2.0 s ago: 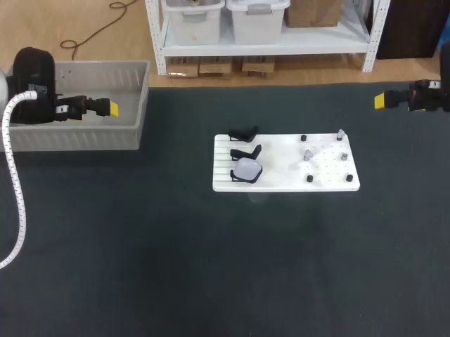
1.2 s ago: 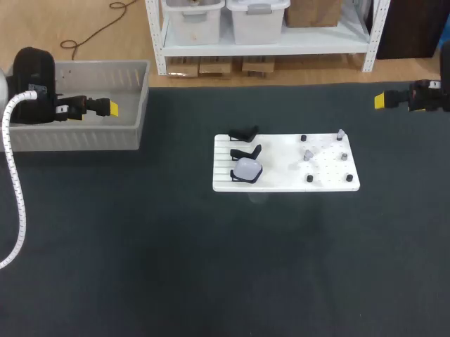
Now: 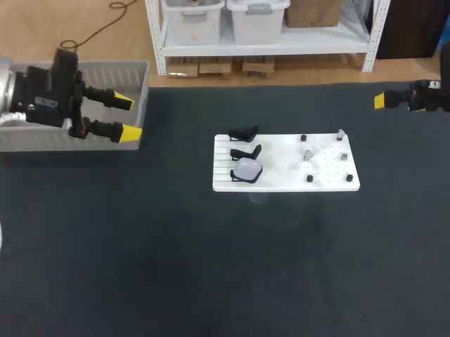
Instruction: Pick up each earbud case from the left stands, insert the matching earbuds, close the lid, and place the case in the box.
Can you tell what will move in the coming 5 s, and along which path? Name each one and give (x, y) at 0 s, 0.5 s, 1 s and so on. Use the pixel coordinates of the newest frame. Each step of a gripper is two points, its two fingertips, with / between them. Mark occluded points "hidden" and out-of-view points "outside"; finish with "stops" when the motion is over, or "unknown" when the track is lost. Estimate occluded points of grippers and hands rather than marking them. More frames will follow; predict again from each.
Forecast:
lavender earbud case: (247, 168) (247, 168) (247, 168) (247, 168) (247, 168) (247, 168) (247, 168) (247, 168) (248, 168) (248, 167) (244, 151)
robot's left gripper: (130, 106)/(138, 131) (170, 121)/(168, 151) (196, 136)/(191, 166) (221, 148)/(214, 179) (229, 155)/(223, 185) (235, 159)/(231, 184) (241, 161)/(238, 182) (244, 163)/(242, 179) (246, 164)/(244, 179) (247, 167)/(245, 176) (244, 150)/(243, 158)

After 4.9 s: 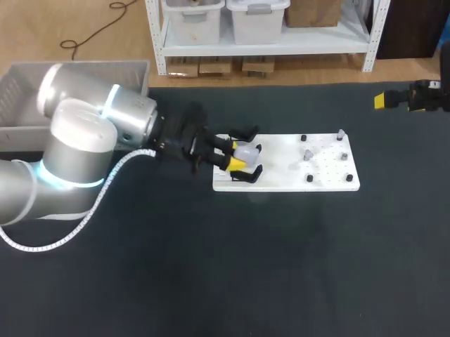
lavender earbud case: (245, 156) (236, 133) (231, 126) (231, 126) (238, 131) (245, 136) (247, 138) stops
robot's left gripper: (245, 157)/(245, 165) (237, 134)/(237, 142) (233, 128)/(233, 136) (233, 127)/(232, 135) (239, 132)/(238, 140) (250, 139)/(249, 147) (249, 138)/(248, 146) (247, 140)/(246, 149) stops
robot's right gripper: (377, 105)/(409, 107) (377, 105)/(409, 107) (377, 105)/(409, 107) (377, 105)/(409, 107) (369, 113)/(400, 113) (343, 136)/(373, 131) (311, 149)/(340, 140) (288, 159)/(316, 150) (267, 158)/(295, 147) (252, 152)/(281, 142) (248, 148)/(277, 140)

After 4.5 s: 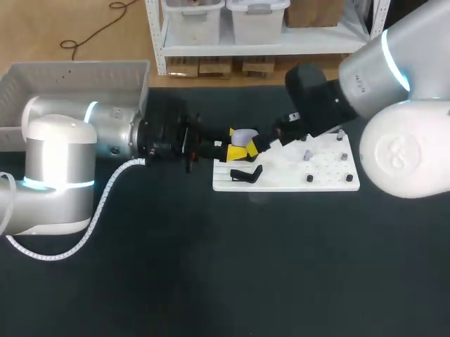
robot's right gripper: (252, 152)/(281, 142) (248, 148)/(277, 140) (250, 138)/(280, 131) (280, 124)/(310, 109) (322, 130)/(356, 109) (331, 136)/(364, 113) (330, 137)/(352, 122) (336, 138)/(351, 129) (336, 138)/(351, 130) (339, 137)/(349, 132) (341, 137)/(347, 133)

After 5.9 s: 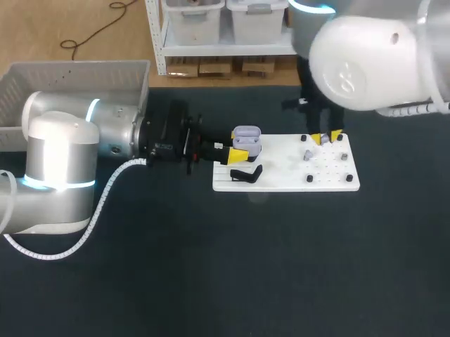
lavender earbud case: (247, 142) (247, 142) (247, 142) (247, 144) (251, 148) (255, 149) stops
lavender earbud: (324, 139) (309, 138) (298, 136) (291, 134) (289, 135) (270, 140) (261, 143) (259, 145) stops
robot's left gripper: (248, 144)/(247, 153) (248, 144)/(247, 153) (248, 144)/(247, 153) (248, 145)/(248, 154) (253, 150)/(252, 160) (256, 152)/(255, 162) stops
robot's right gripper: (324, 142)/(333, 140) (315, 146)/(324, 144) (300, 140)/(310, 141) (288, 134)/(297, 137) (291, 136)/(299, 139) (271, 140)/(279, 143) (262, 144)/(270, 146) (260, 146)/(268, 148) (258, 147)/(266, 149) (261, 146)/(268, 148) (261, 148)/(270, 150)

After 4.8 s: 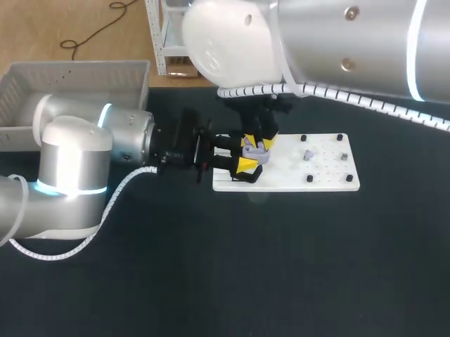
lavender earbud case: (256, 150) (257, 150) (257, 150) (257, 150) (256, 149) (245, 154) stops
lavender earbud: (261, 146) (262, 149) (262, 149) (262, 149) (262, 148) (251, 153) stops
robot's left gripper: (257, 152)/(256, 162) (257, 152)/(256, 161) (258, 152)/(256, 162) (258, 152)/(256, 162) (257, 152)/(256, 161) (247, 156)/(246, 166) stops
robot's right gripper: (262, 147)/(269, 149) (252, 140)/(274, 147) (273, 142)/(298, 151) (311, 147)/(338, 154) (314, 149)/(349, 157) (305, 149)/(333, 154) (303, 151)/(323, 158) (304, 152)/(320, 158) (304, 154)/(318, 158) (304, 154)/(316, 158) (306, 155)/(313, 157)

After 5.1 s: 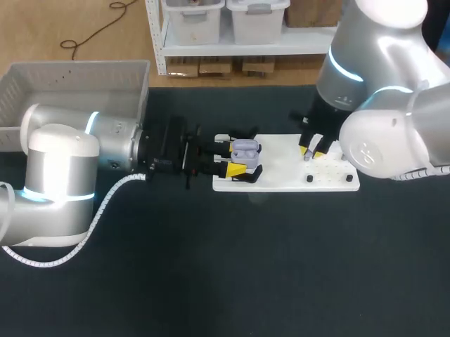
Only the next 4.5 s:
lavender earbud: (308, 154) (309, 141) (292, 130) (276, 129) (262, 133) (251, 139) (244, 145) stops
robot's right gripper: (306, 154)/(314, 156) (307, 141)/(314, 144) (291, 126)/(300, 128) (279, 123)/(288, 124) (263, 129)/(272, 129) (247, 139)/(254, 137) (239, 146)/(246, 144) stops

